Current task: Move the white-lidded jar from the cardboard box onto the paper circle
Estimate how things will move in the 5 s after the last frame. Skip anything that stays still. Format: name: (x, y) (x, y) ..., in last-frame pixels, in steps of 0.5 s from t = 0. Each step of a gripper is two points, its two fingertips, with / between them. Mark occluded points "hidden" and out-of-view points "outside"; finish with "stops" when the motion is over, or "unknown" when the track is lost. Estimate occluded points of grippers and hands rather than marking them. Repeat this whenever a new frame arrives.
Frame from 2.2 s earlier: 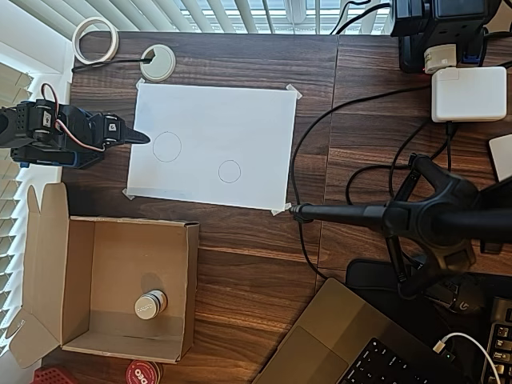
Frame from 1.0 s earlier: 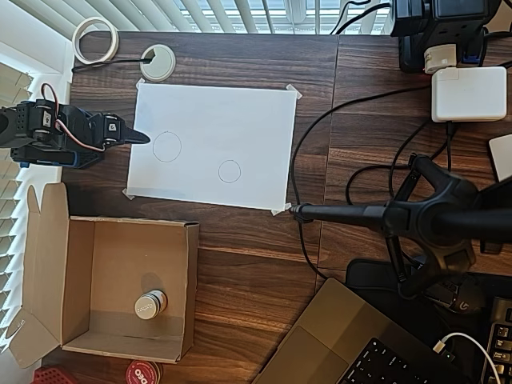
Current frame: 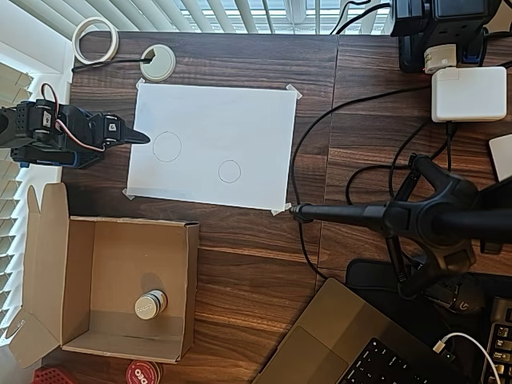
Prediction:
black robot gripper: (150, 139)/(149, 142) (150, 138)/(149, 141) (150, 138)/(149, 140) (155, 130)/(152, 144) (159, 123)/(156, 148) (163, 130)/(157, 164) (162, 200)/(145, 233) (155, 292)/(120, 317) (158, 312)/(119, 336) (168, 304)/(132, 330) (172, 297)/(137, 324)

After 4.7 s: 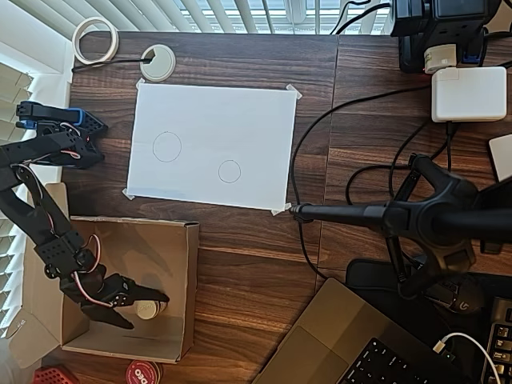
white-lidded jar: (150, 305) (150, 305) (150, 305) (152, 308) (161, 325) (168, 339) stops
black robot gripper: (169, 300)/(134, 327) (174, 294)/(139, 322) (168, 297)/(140, 319) (163, 301)/(141, 318) (156, 313)/(140, 324) (155, 321)/(140, 330) (175, 312)/(143, 334) (176, 321)/(144, 342) (179, 327)/(149, 348) (183, 329)/(154, 350) (182, 333)/(153, 354)

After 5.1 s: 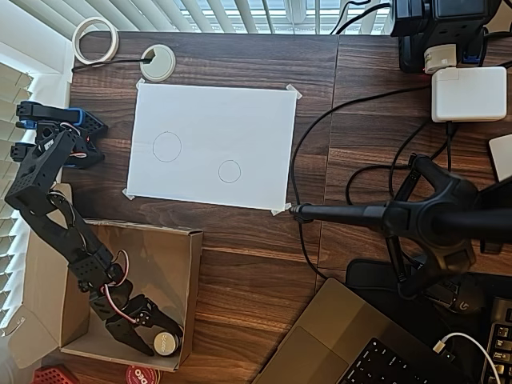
white-lidded jar: (168, 341) (167, 342) (167, 339) (170, 315) (169, 293) (192, 241) (215, 190) (220, 175) (222, 171) stops
black robot gripper: (182, 334)/(153, 354) (181, 336)/(155, 356) (181, 335)/(156, 352) (183, 310)/(159, 329) (182, 286)/(158, 308) (203, 231)/(186, 257) (223, 176)/(213, 205) (228, 161)/(220, 191) (229, 156)/(223, 185) (231, 155)/(225, 184) (234, 156)/(228, 185)

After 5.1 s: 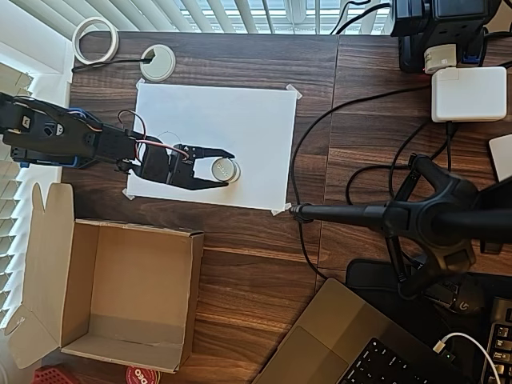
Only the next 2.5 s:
black robot gripper: (234, 156)/(228, 185) (236, 153)/(230, 186) (227, 142)/(219, 182) (181, 125)/(182, 144) (165, 141)/(164, 144) (156, 140)/(155, 142)

